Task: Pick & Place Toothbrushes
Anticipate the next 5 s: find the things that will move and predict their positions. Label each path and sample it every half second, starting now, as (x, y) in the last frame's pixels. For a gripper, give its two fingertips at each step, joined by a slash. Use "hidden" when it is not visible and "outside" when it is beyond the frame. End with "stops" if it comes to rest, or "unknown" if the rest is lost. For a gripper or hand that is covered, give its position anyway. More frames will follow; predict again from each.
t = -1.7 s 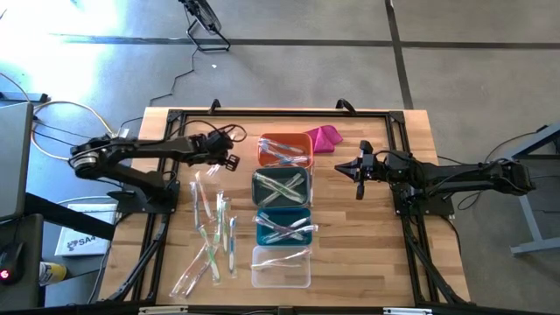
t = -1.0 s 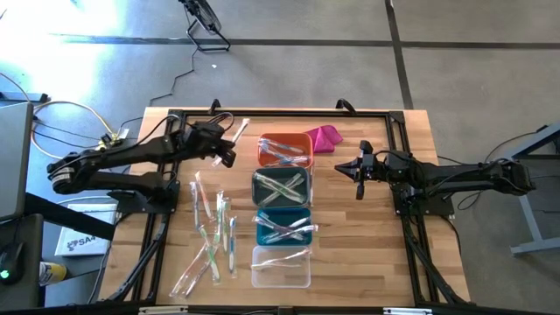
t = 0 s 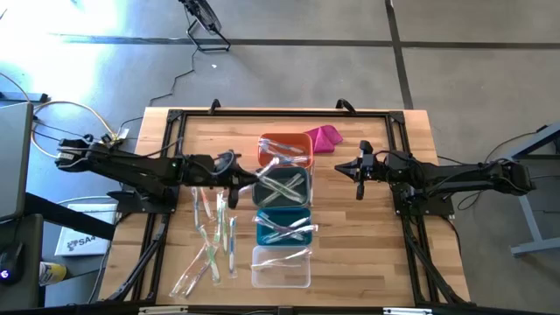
wrapped purple toothbrush: (260, 175) (266, 190) (273, 206) (282, 214) (286, 218) (286, 220) (287, 222) (289, 226) (289, 230) stops
robot's left gripper: (259, 177)/(259, 178) (271, 193)/(271, 194) (276, 208)/(276, 209) (285, 215)/(285, 216) (284, 223)/(284, 224) (283, 224)/(283, 225) (285, 225)/(285, 226) (285, 224)/(285, 228) (286, 221)/(285, 227) (265, 204)/(265, 204) (245, 188)/(245, 188)

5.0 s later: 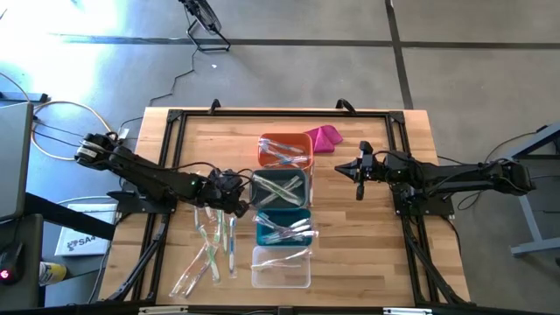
robot's left gripper: (245, 188)/(245, 188) (246, 184)/(246, 184) (252, 185)/(252, 185) (254, 185)/(254, 185) (241, 187)/(241, 187) (233, 193)/(233, 193) (218, 206)/(218, 206) (212, 220)/(212, 220) (203, 206)/(203, 206) (208, 203)/(208, 203) (206, 198)/(210, 200)

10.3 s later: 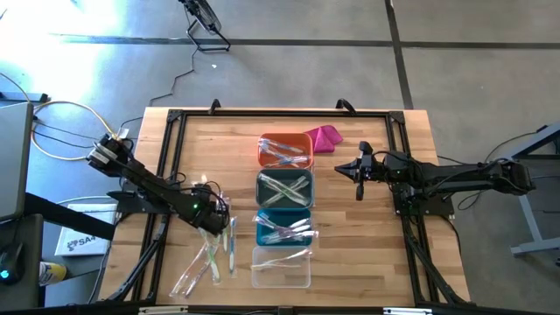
wrapped orange toothbrush: (203, 199) (204, 194) (211, 184) (227, 184) (249, 197) (263, 210) (274, 227) (282, 242) (288, 257) stops
robot's left gripper: (206, 205)/(210, 206) (203, 199)/(205, 200) (208, 188)/(209, 189) (226, 185)/(227, 186) (249, 198)/(250, 200) (259, 212)/(259, 213) (268, 230)/(268, 232) (277, 248)/(277, 249) (280, 263)/(279, 264) stops

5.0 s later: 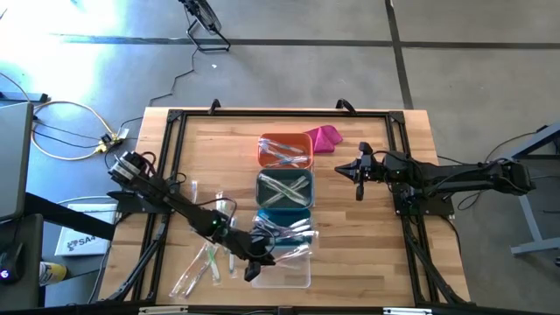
wrapped orange toothbrush: (285, 257) (285, 260) (285, 262) (285, 266) (285, 269) stops
robot's left gripper: (276, 262)/(276, 264) (277, 265)/(277, 267) (276, 263)/(276, 269) (276, 262)/(276, 268) (255, 242)/(255, 248) (228, 240)/(232, 244) (200, 233)/(206, 236) (189, 233)/(195, 236) (190, 232)/(196, 235) (193, 228)/(201, 232) (194, 229)/(206, 232)

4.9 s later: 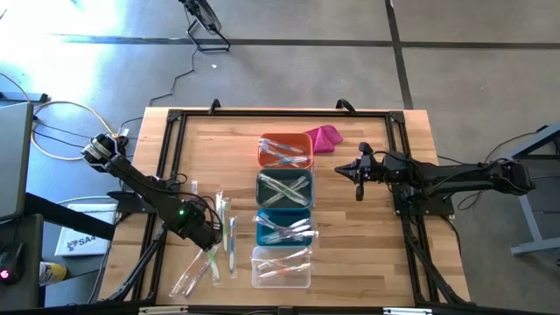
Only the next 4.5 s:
wrapped green toothbrush: (210, 255) (210, 255) (210, 255) (210, 255) (210, 255) (208, 255) (203, 251) (205, 249) (221, 239) (230, 233)
robot's left gripper: (193, 228)/(205, 231) (195, 230)/(207, 232) (199, 232)/(212, 235) (200, 232)/(212, 235) (200, 231)/(212, 235) (205, 230)/(211, 231) (206, 230)/(209, 231) (209, 228)/(212, 229) (227, 215)/(229, 216) (254, 210)/(255, 212)

